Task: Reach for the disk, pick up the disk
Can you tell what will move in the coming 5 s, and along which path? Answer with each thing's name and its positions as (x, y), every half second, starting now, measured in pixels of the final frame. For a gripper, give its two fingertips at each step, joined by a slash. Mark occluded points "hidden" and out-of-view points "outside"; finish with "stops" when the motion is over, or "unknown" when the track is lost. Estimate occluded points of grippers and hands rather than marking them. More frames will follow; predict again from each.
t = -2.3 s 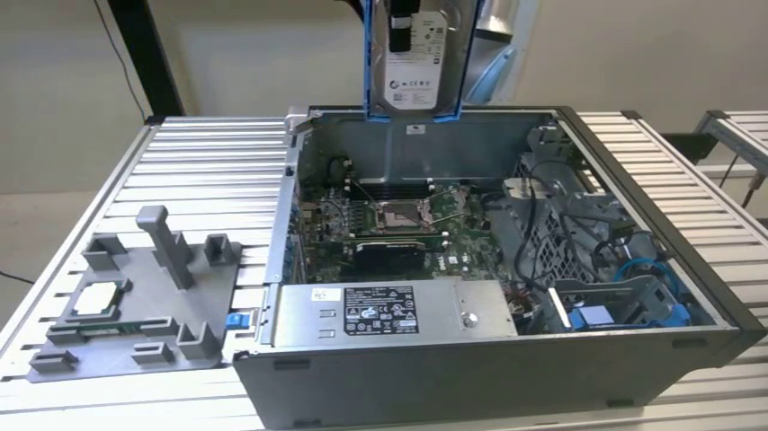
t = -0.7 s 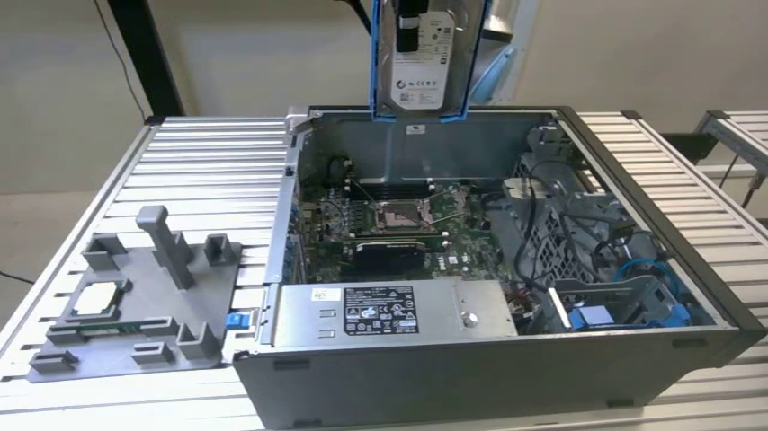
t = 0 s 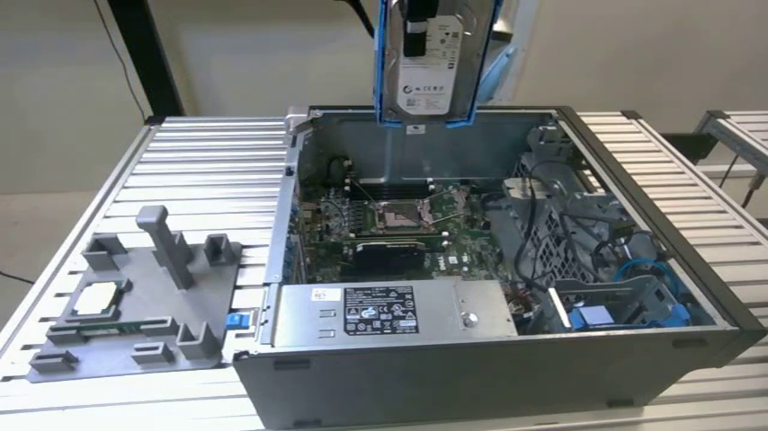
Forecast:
hard disk in blue caddy: (431, 55) (437, 59) (439, 62) (439, 62) (441, 64) (443, 65) (445, 66) (448, 69) (453, 73) (458, 77) (464, 80)
gripper: (410, 52)/(410, 52) (414, 56)/(414, 56) (416, 59)/(416, 59) (416, 59)/(416, 59) (416, 59)/(416, 59) (417, 60)/(417, 60) (419, 64)/(419, 64) (422, 67)/(422, 67) (427, 71)/(427, 71) (432, 74)/(432, 74) (438, 77)/(438, 77)

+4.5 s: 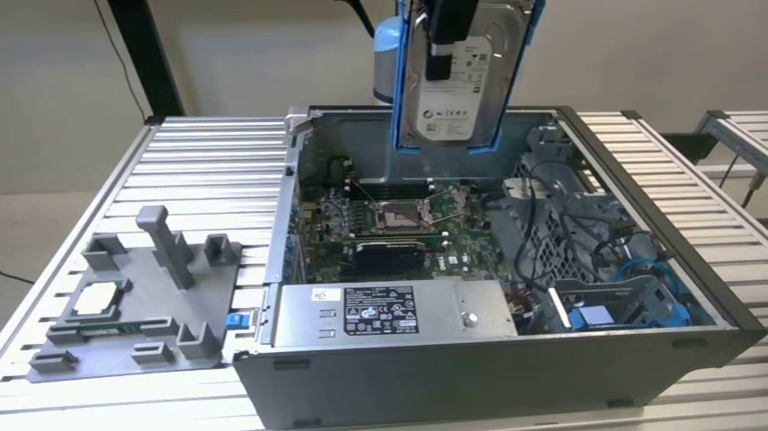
hard disk in blue caddy: (458, 77) (464, 80) (470, 83) (475, 86) (481, 90) (487, 95) (493, 100) (500, 106) (506, 113) (512, 120) (518, 125)
gripper: (432, 74)/(432, 74) (438, 77)/(438, 77) (443, 81)/(443, 81) (449, 84)/(449, 84) (454, 88)/(454, 88) (459, 93)/(459, 93) (464, 99)/(464, 99) (470, 106)/(470, 106) (475, 113)/(475, 113) (481, 120)/(481, 120) (486, 127)/(486, 127)

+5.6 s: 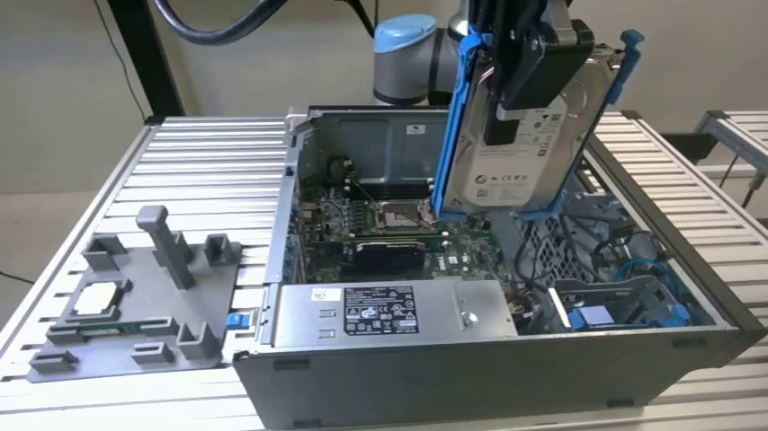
hard disk in blue caddy: (524, 132) (536, 137) (548, 143) (560, 148) (572, 153) (589, 156) (611, 161) (636, 167) (658, 170) (676, 172) (691, 174)
gripper: (492, 135)/(492, 135) (498, 142)/(498, 142) (503, 149)/(503, 149) (517, 153)/(517, 153) (537, 156)/(537, 156) (554, 159)/(554, 159) (572, 163)/(572, 163) (594, 168)/(594, 168) (615, 172)/(615, 172) (640, 175)/(640, 175) (663, 177)/(663, 177)

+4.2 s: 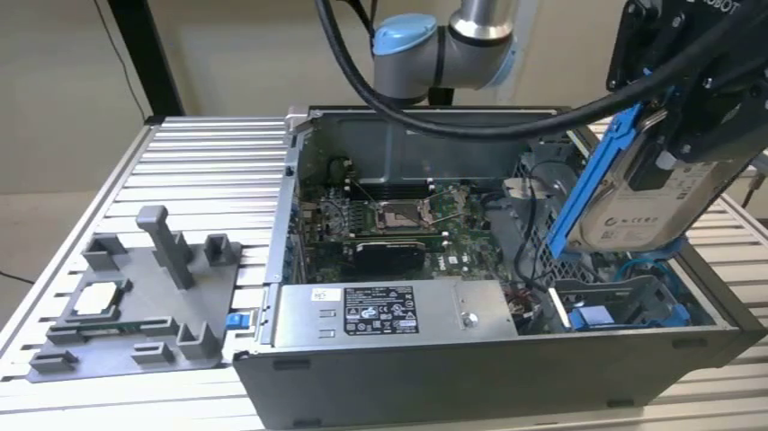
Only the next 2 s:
hard disk in blue caddy: (667, 171) (682, 173) (697, 175) (711, 177) (720, 178)
gripper: (625, 173)/(625, 173) (650, 176)/(650, 176) (670, 178)/(670, 178) (686, 180)/(686, 180) (686, 180)/(686, 180)

